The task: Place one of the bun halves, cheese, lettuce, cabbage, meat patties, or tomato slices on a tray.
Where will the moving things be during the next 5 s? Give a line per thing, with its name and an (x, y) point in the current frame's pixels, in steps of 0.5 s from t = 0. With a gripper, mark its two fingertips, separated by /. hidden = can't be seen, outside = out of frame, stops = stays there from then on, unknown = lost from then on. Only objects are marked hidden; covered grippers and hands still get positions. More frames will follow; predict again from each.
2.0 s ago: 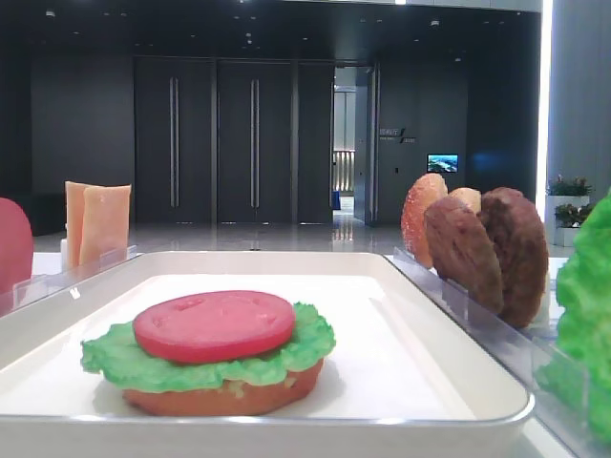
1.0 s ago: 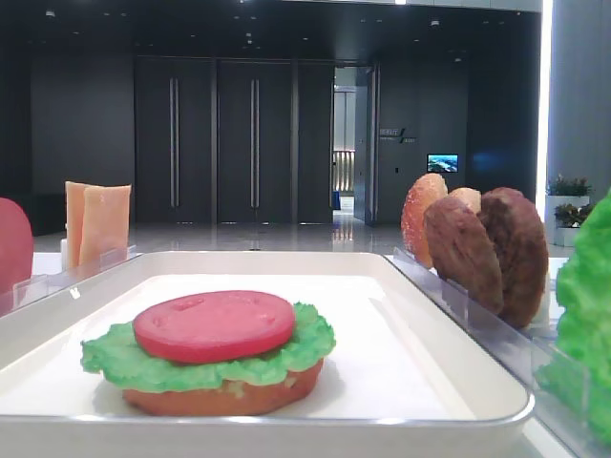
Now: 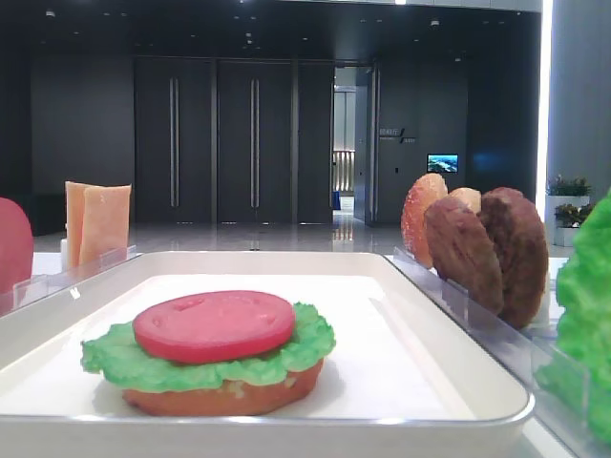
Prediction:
black robot gripper: outside outside outside outside outside (493, 24)/(586, 34) (462, 51)/(554, 59) (406, 99)/(496, 104) (383, 152)/(467, 155) (393, 190)/(471, 189) (398, 217)/(474, 213)

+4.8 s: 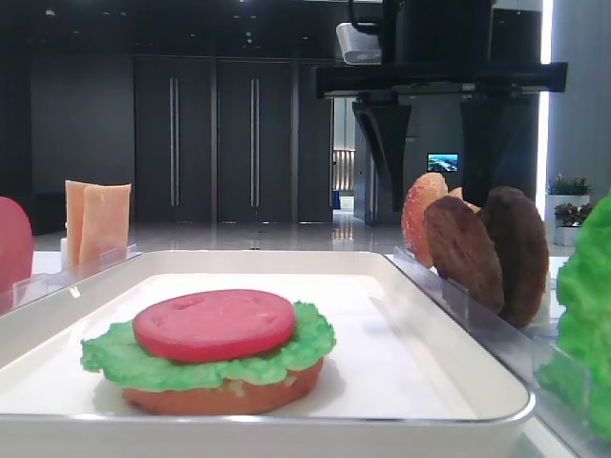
brown meat patty: (464, 257) (464, 257) (464, 257) (464, 257) (466, 257) (457, 224) (427, 150) (367, 107) (237, 107) (154, 112) (168, 216)
black robot gripper: (397, 210)/(474, 207) (399, 224)/(474, 219) (415, 223)/(473, 219) (428, 227)/(473, 222) (438, 234)/(474, 227) (433, 198)/(464, 192) (408, 117)/(441, 113) (356, 65)/(390, 68) (245, 55)/(280, 73) (176, 59)/(208, 97) (190, 161)/(225, 192)

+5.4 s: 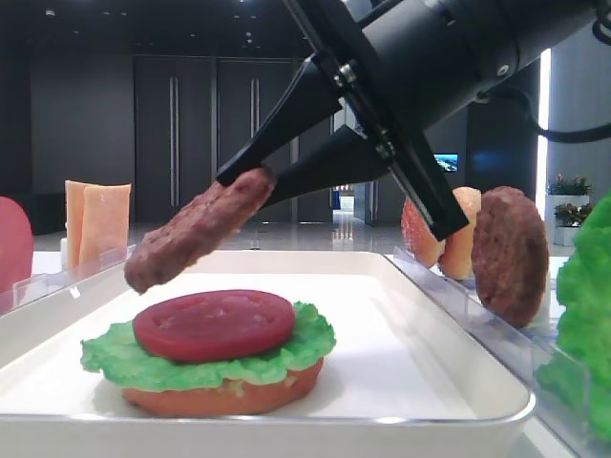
brown meat patty: (200, 230) (197, 247) (193, 269) (201, 271) (216, 290) (219, 302) (220, 307) stops
black robot gripper: (221, 178)/(256, 207) (219, 195)/(256, 223) (217, 218)/(256, 243) (217, 217)/(270, 252) (213, 198)/(296, 286) (234, 166)/(325, 250) (277, 102)/(372, 172) (364, 39)/(462, 83) (465, 43)/(559, 56) outside outside

